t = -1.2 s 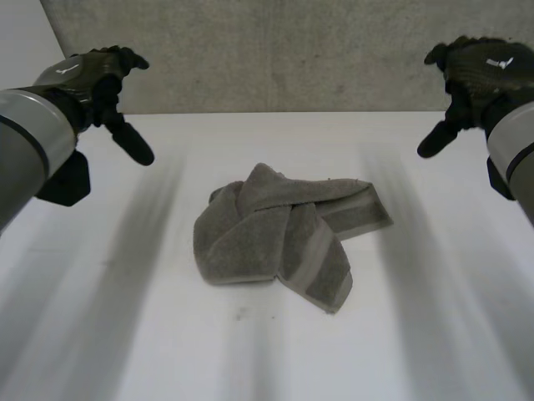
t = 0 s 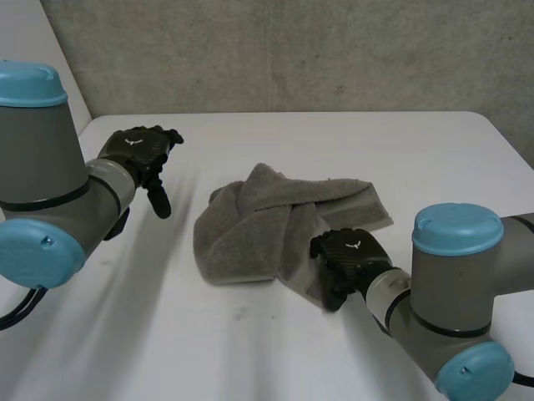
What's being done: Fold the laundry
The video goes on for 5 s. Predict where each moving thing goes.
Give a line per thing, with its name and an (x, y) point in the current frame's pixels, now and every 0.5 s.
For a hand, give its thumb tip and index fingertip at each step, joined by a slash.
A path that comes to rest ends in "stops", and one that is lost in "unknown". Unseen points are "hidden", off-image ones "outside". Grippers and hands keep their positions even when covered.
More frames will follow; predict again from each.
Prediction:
gray towel: (285, 231) (285, 230) (285, 226) (295, 224) (308, 223) (319, 222) (319, 220) (316, 226) (318, 230) stops
left hand: (164, 215)/(182, 141) (165, 214)/(182, 139) (166, 217)/(183, 143) (184, 238)/(200, 178) (207, 264)/(220, 221) (241, 261)/(250, 227) (239, 220)/(248, 198) (183, 236)/(195, 219) (185, 260)/(197, 234) (203, 282)/(216, 246) (201, 273)/(211, 249)
right hand: (330, 307)/(314, 256) (330, 309)/(318, 265) (344, 278)/(332, 247) (378, 249)/(367, 223) (415, 221)/(407, 198) (422, 220)/(418, 197) (429, 218)/(422, 196) (463, 229)/(448, 208) (467, 232)/(451, 211) (461, 231)/(448, 210) (464, 238)/(449, 217)

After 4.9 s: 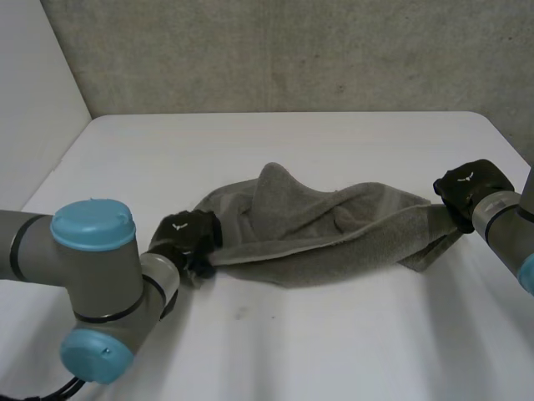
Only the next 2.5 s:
gray towel: (320, 232) (310, 234) (275, 35) (275, 102) (275, 168) (275, 208)
left hand: (209, 272)/(219, 246) (167, 277)/(183, 257) outside outside outside (149, 271)/(149, 245)
right hand: (462, 230)/(449, 208) (472, 272)/(450, 253) outside outside outside (455, 241)/(440, 221)

